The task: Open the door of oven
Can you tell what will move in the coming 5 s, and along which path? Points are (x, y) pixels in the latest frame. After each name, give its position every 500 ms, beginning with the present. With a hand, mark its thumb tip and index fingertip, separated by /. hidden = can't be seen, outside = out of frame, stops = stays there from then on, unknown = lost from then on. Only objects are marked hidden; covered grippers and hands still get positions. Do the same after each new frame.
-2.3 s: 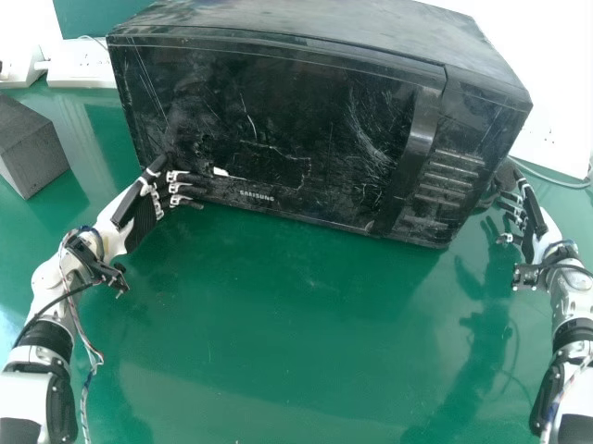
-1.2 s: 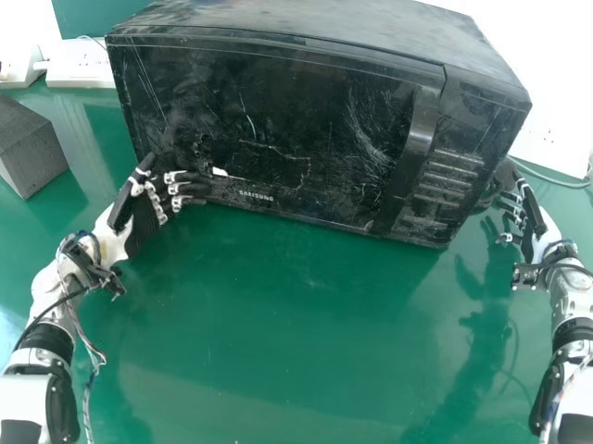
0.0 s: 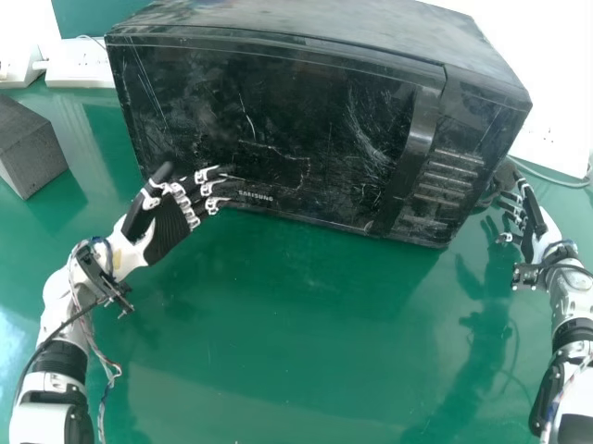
left robot hand: (170, 164)/(233, 167) (167, 159)/(241, 164) (161, 159)/(246, 162) (160, 163)/(255, 164) (176, 160)/(268, 149) (181, 157)/(272, 142) (198, 150)/(282, 138) (219, 142)/(294, 135) (242, 131)/(306, 133) (262, 124)/(318, 132) (283, 122)/(331, 134)

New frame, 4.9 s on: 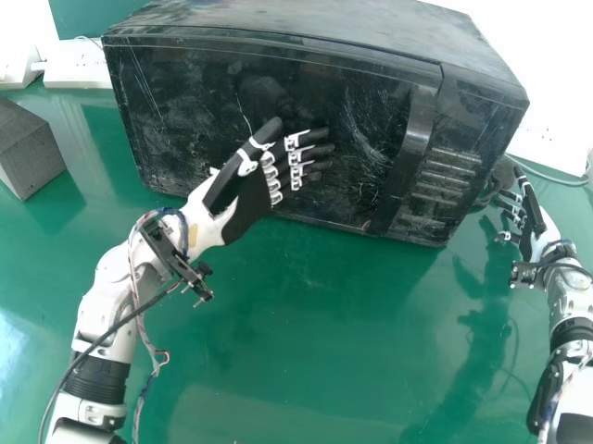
left robot hand: (279, 120)/(328, 131) (299, 127)/(342, 144) (315, 131)/(354, 152) (331, 133)/(367, 160) (344, 136)/(377, 167) (353, 139)/(384, 174) (371, 144)/(398, 171) (401, 142)/(419, 163) (409, 146)/(427, 161) (413, 150)/(431, 162) (419, 156)/(436, 168)

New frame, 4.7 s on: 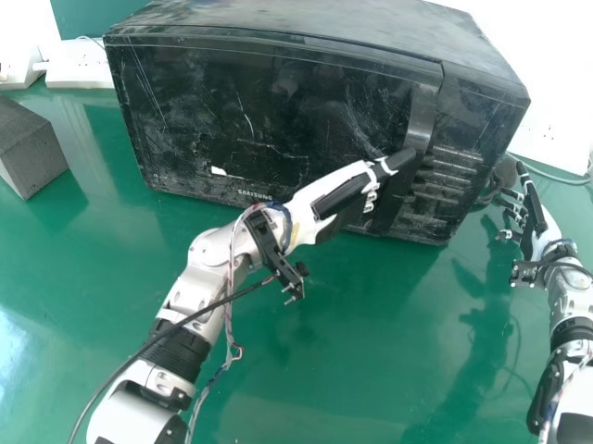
black microwave oven door: (271, 130) (271, 132) (272, 133) (272, 134) (272, 136) (272, 138) (272, 142) (271, 147) (270, 150) (267, 154) (261, 158)
left robot hand: (414, 151)/(433, 162) (422, 158)/(439, 172) (427, 162)/(445, 179) (428, 165)/(448, 183) (429, 168)/(451, 187) (428, 171)/(451, 193) (424, 174)/(448, 205) (415, 187)/(443, 225) (413, 195)/(439, 235) (406, 206)/(432, 247) (389, 221)/(420, 262)

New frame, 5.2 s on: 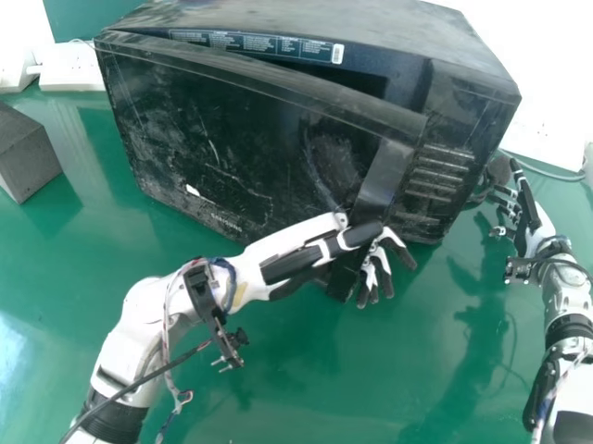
black microwave oven door: (258, 160) (237, 168) (223, 176) (208, 180) (194, 184) (178, 190) (160, 198) (140, 203) (105, 191) (69, 162) (62, 164)
left robot hand: (382, 228)/(415, 267) (332, 247)/(384, 277) (284, 259)/(333, 314) (250, 271)/(291, 335) (215, 282)/(249, 355) (180, 293)/(202, 374) (147, 302)/(143, 381) (99, 293)/(100, 360) (19, 257)/(63, 324) outside outside
right robot hand: (512, 159)/(491, 187) (505, 159)/(485, 186) (504, 159)/(484, 186) (504, 160)/(484, 187) (505, 161)/(484, 188) (505, 162)/(484, 189) (507, 163)/(485, 190) (506, 164)/(485, 191) (504, 171)/(485, 198) (510, 187)/(491, 211) (517, 181)/(500, 205)

